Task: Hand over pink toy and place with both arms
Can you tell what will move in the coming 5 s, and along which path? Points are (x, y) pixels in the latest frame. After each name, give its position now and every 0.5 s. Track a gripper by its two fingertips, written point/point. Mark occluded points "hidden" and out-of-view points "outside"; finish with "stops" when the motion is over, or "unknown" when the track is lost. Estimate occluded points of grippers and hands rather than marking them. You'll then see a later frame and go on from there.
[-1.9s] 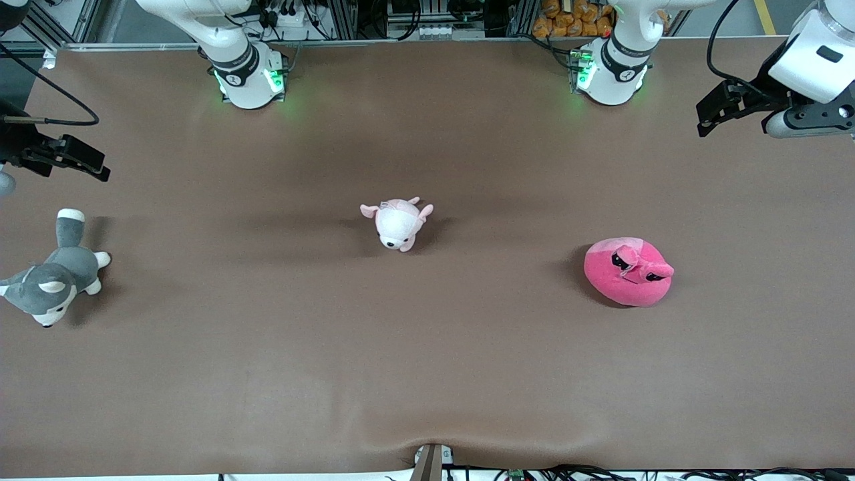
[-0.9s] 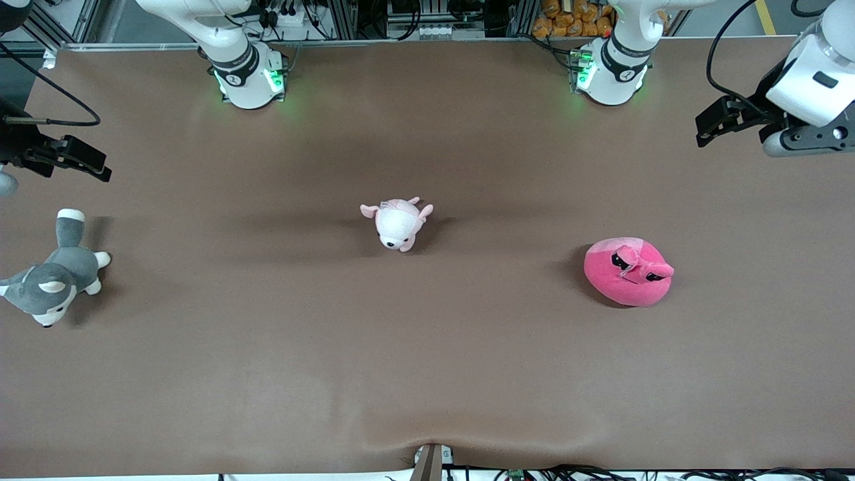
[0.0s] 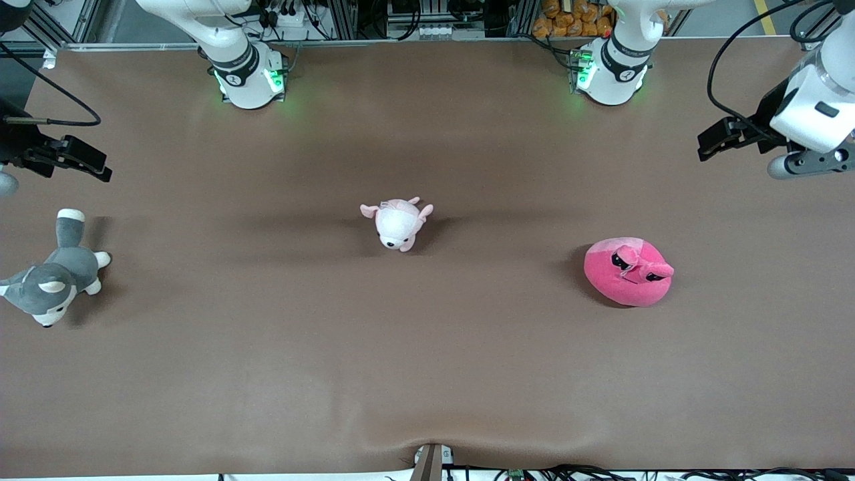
robot's left gripper: (705, 160)/(760, 151) (703, 201)/(753, 189) (702, 232)/(744, 215) (684, 265)/(707, 232) (668, 274)/(680, 236) (656, 276)/(667, 239) (652, 277)/(663, 240) (650, 273)/(658, 244) (650, 261)/(652, 255) (658, 254)/(659, 249) (648, 251)/(649, 246)
robot's right gripper: (54, 173)/(107, 176) (54, 173)/(108, 176) (54, 173)/(108, 177) (54, 173)/(107, 177) (54, 173)/(107, 177) (54, 173)/(107, 177) (54, 173)/(107, 177) (55, 173)/(108, 177) (63, 182)/(117, 184) (49, 252)/(100, 258) (55, 279)/(105, 285)

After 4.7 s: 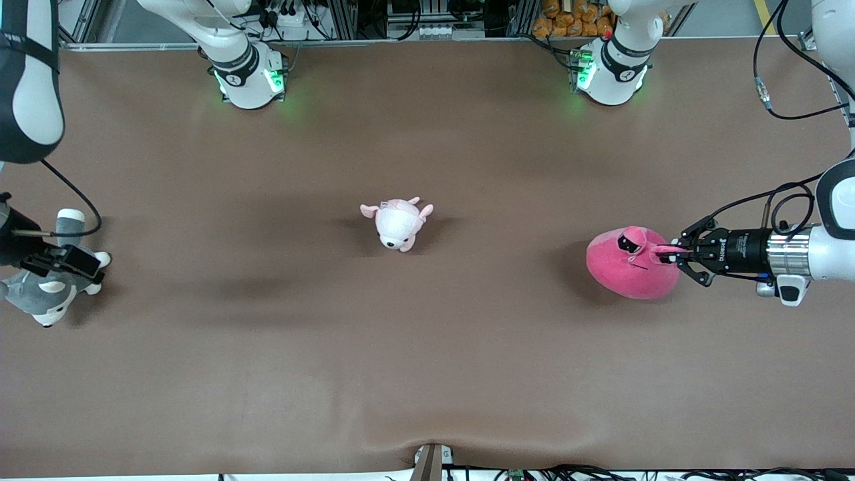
bright pink round plush toy: (632, 263) (619, 262) (593, 263) (548, 266) (504, 268) (461, 264) (432, 249) (425, 244) (421, 243) (423, 243) (412, 250)
robot's left gripper: (658, 251)/(659, 247) (633, 250)/(633, 245) (614, 249)/(614, 244) (594, 253)/(594, 247) (529, 256)/(528, 251) (469, 258)/(467, 253) (430, 238)/(428, 232) (420, 230)/(418, 224) stops
robot's right gripper: (49, 274)/(98, 280) (76, 282)/(127, 284) (139, 240)/(191, 235) (162, 227)/(210, 217) (226, 218)/(264, 198) (314, 220)/(344, 186) (365, 231)/(395, 190) (368, 268)/(393, 225) (373, 267)/(397, 223) (385, 259)/(403, 227) (394, 247)/(398, 239)

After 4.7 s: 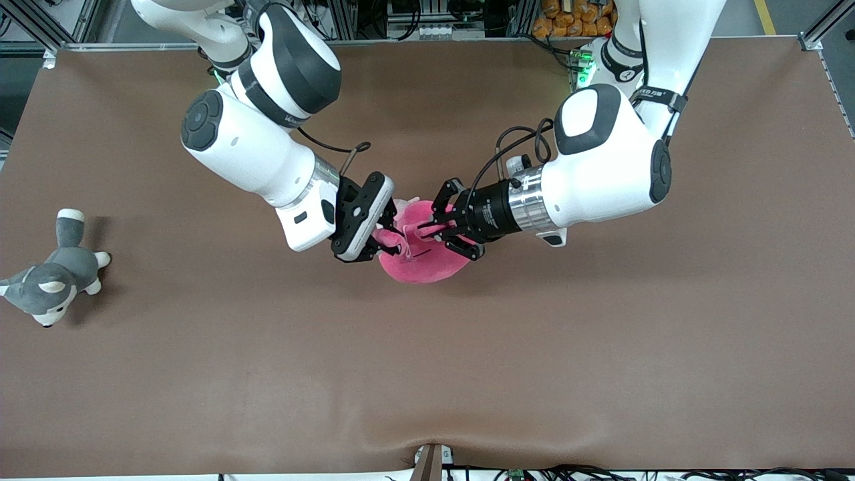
bright pink round plush toy: (423, 243) (402, 257) (326, 268) (241, 253) (211, 249) (207, 251) stops
robot's left gripper: (420, 229)/(418, 224) (430, 242)/(422, 221) (492, 258)/(477, 205) (571, 261)/(577, 212) (605, 247)/(636, 214) (635, 224)/(680, 202) (674, 184)/(726, 171) (679, 158)/(731, 145) (694, 153)/(749, 143) (707, 148)/(762, 141) (704, 142)/(760, 135)
robot's right gripper: (391, 252)/(400, 236) (391, 247)/(394, 240) (308, 265)/(311, 261) (207, 253)/(210, 249) (169, 247)/(170, 244) (172, 253)/(174, 249) (145, 261)/(165, 242) (100, 242)/(137, 222) (64, 202)/(112, 187) (63, 169)/(115, 167) (44, 175)/(98, 172)

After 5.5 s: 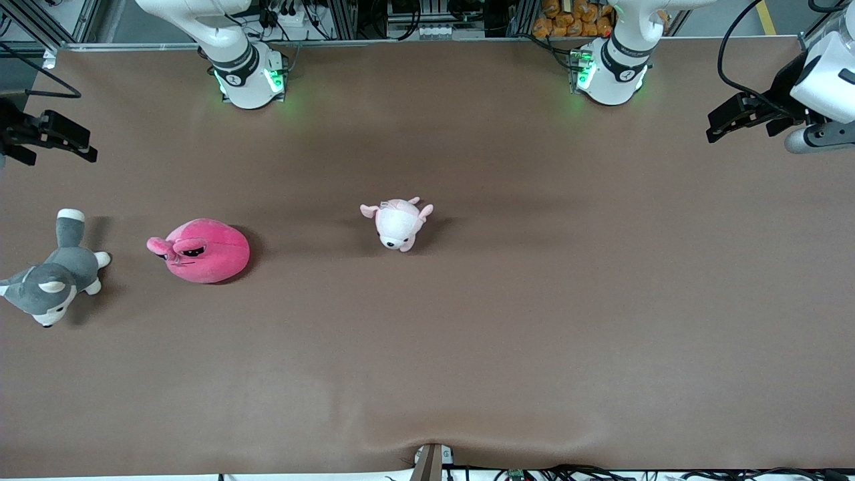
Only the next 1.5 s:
robot's right gripper: (37, 160)/(94, 157) (47, 157)/(103, 153) (62, 155)/(115, 153) (58, 155)/(112, 153)

